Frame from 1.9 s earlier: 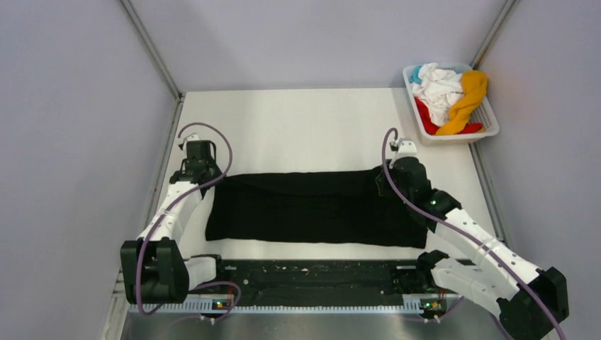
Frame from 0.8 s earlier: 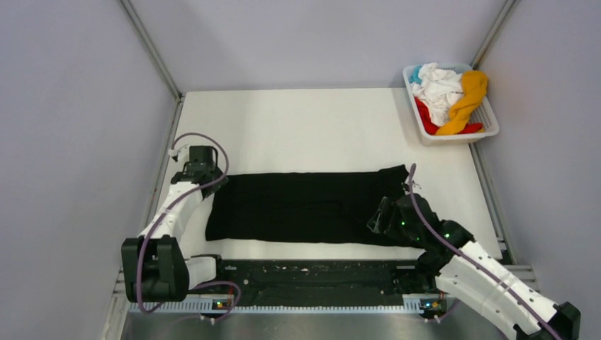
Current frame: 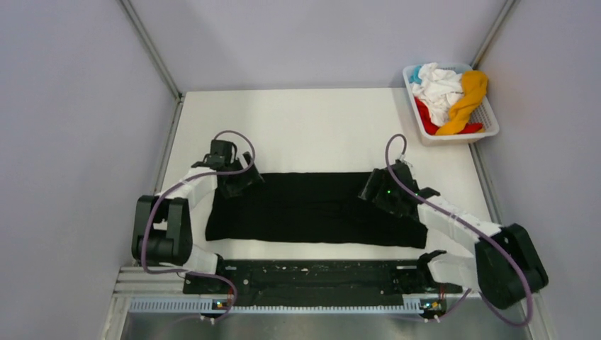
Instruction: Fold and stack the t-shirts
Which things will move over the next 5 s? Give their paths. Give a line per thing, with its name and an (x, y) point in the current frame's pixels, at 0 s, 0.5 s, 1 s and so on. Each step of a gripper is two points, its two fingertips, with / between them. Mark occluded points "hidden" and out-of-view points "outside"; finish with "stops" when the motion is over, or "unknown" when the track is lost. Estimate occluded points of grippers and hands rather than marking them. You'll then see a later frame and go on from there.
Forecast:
black t-shirt: (316, 208) (313, 188) (313, 175) (313, 168) (313, 168) (313, 168) (313, 168) (313, 171) (312, 177) (313, 170) (314, 156)
robot's left gripper: (242, 193)/(262, 180) (251, 200)/(271, 187) (286, 223)/(306, 208) (316, 213)/(337, 201) (302, 207)/(326, 204) (261, 237)/(284, 231) (284, 233)/(286, 233) (275, 238)/(275, 238) (273, 244)/(273, 244) (278, 235)/(278, 235) (288, 173)/(288, 173)
robot's right gripper: (360, 195)/(382, 206) (347, 140)/(365, 151) (304, 105)/(320, 114) (291, 101)/(303, 112) (296, 100)/(314, 105) (332, 196)/(353, 196) (339, 235)/(359, 238) (335, 250)/(346, 251) (338, 257)/(338, 257) (334, 249)/(334, 249) (340, 186)/(340, 186)

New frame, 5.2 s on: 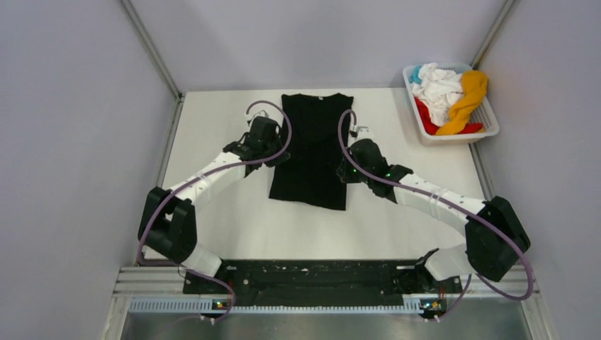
black t-shirt: (313, 151) (313, 149) (313, 148) (313, 148) (313, 148) (314, 148) (309, 162) (305, 176) (301, 185) (301, 182) (301, 179)
robot's left gripper: (287, 156)/(287, 156) (289, 149)/(289, 149) (275, 148)/(296, 138) (262, 196)/(284, 185) (278, 191)/(279, 191) (278, 191)/(278, 191) (267, 200)/(267, 200) (251, 208)/(251, 208) (257, 168)/(257, 168) (268, 146)/(268, 146) (268, 146)/(276, 143)
robot's right gripper: (340, 171)/(340, 171) (340, 161)/(340, 161) (331, 152)/(350, 154) (338, 186)/(357, 189) (335, 199)/(354, 203) (338, 200)/(343, 201) (338, 217)/(338, 217) (338, 231)/(338, 231) (346, 189)/(346, 189) (350, 172)/(350, 172) (342, 164)/(351, 169)

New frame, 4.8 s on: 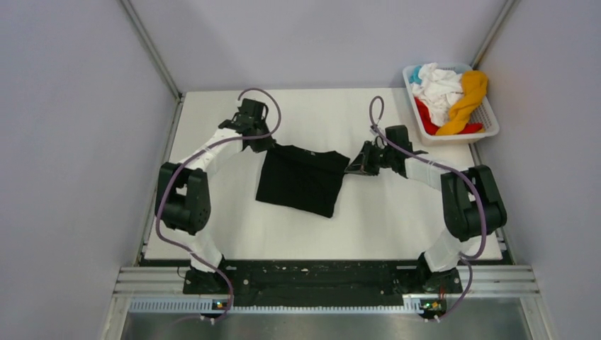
black t-shirt: (301, 179) (301, 179) (300, 178) (300, 175) (300, 174) (301, 173) (299, 167) (259, 139) (224, 124) (215, 120) (215, 120)
robot's left gripper: (271, 146)/(272, 146) (256, 155)/(279, 145) (285, 149)/(303, 139) (286, 155)/(303, 144) (264, 164)/(284, 155) (267, 168)/(274, 165) (274, 160)/(275, 159) (220, 133)/(220, 133) (188, 117)/(188, 117) (173, 129)/(191, 113) (216, 163)/(239, 149)
robot's right gripper: (347, 170)/(347, 170) (344, 157)/(361, 165) (321, 159)/(336, 164) (316, 152)/(332, 158) (335, 154)/(355, 158) (359, 172)/(380, 176) (365, 175)/(387, 179) (367, 168)/(391, 171) (370, 161)/(395, 164) (377, 166)/(403, 171) (382, 187)/(406, 193)

